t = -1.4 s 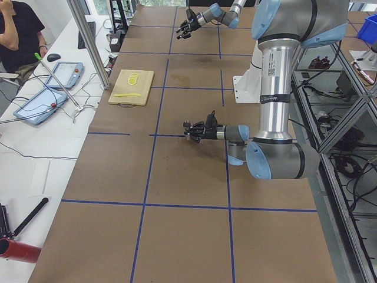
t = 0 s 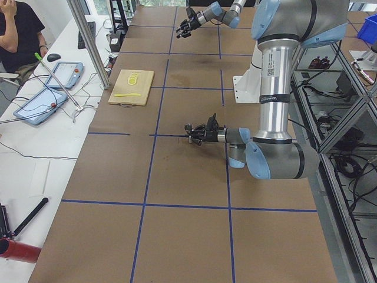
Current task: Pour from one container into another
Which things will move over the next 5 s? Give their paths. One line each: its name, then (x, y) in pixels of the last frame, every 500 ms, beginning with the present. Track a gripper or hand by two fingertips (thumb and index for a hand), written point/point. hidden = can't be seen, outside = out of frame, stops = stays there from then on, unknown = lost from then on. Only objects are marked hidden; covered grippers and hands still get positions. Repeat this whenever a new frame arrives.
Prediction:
small clear glass: (178, 31) (178, 31) (178, 31) (178, 31) (178, 31) (178, 31) (182, 36) (186, 41) (189, 44) (192, 46) (194, 48)
human hand on the left: (9, 5)/(10, 1) (31, 38)/(34, 37) (41, 52)/(45, 53) stops
robot's left gripper: (186, 136)/(187, 133) (186, 136)/(187, 133) (186, 137)/(188, 131) (188, 140)/(192, 130) (197, 146)/(204, 136) (205, 163)/(214, 154) (193, 181)/(204, 171) (174, 185)/(185, 173) (169, 179)/(180, 164) (168, 175)/(178, 159) (168, 174)/(177, 159)
robot's right gripper: (177, 38)/(176, 34) (177, 38)/(176, 33) (177, 38)/(176, 33) (176, 38)/(175, 33) (176, 38)/(175, 33) (176, 38)/(175, 33) (178, 41)/(178, 37) (183, 46)/(183, 42) (188, 48)/(188, 45) (191, 51)/(191, 47) (192, 52)/(192, 48)

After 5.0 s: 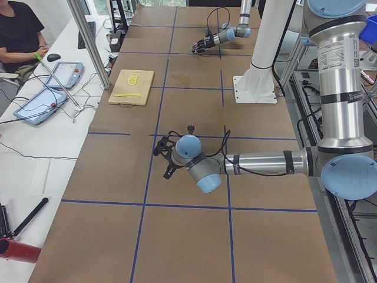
robot's left gripper: (168, 174)/(177, 159) (165, 175)/(175, 160) (165, 175)/(175, 160) (165, 175)/(175, 160) (165, 177)/(175, 161) (164, 179)/(173, 164) (164, 182)/(174, 167) (160, 176)/(169, 160) (146, 182)/(156, 165) (163, 190)/(170, 170) (168, 194)/(174, 173)
robot's right gripper: (192, 52)/(192, 48) (193, 53)/(193, 48) (194, 54)/(194, 47) (198, 51)/(197, 45) (205, 46)/(204, 41) (204, 41)/(202, 36) (197, 31)/(196, 26) (189, 19)/(187, 14) (189, 13)/(187, 8) stops

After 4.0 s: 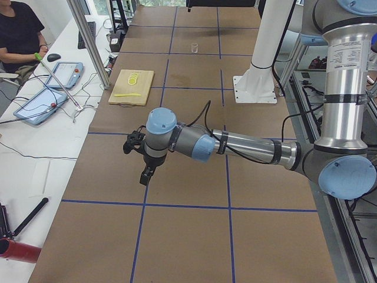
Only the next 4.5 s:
robot's left gripper: (146, 182)/(156, 165) (164, 190)/(171, 170) (168, 194)/(175, 174) (172, 193)/(180, 175) (164, 194)/(172, 176) (167, 195)/(173, 175) (168, 195)/(174, 175) (166, 194)/(173, 174) (168, 193)/(174, 172) (172, 192)/(177, 172)

